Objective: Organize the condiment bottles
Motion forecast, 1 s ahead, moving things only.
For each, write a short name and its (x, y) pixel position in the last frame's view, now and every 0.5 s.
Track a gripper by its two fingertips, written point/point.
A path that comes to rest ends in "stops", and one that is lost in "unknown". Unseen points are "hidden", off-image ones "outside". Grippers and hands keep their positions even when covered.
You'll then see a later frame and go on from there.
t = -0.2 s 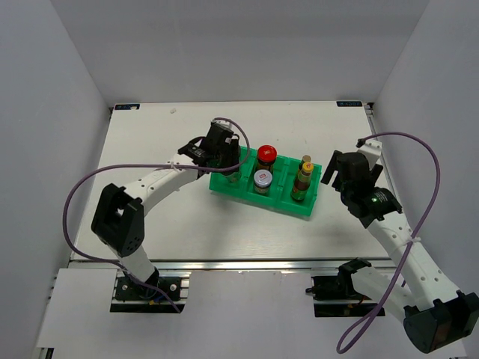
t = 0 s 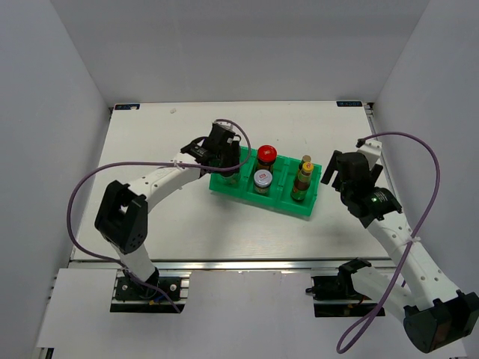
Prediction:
robot's left gripper: (219, 167)/(236, 168) (219, 164)/(242, 165) (195, 158)/(221, 156)

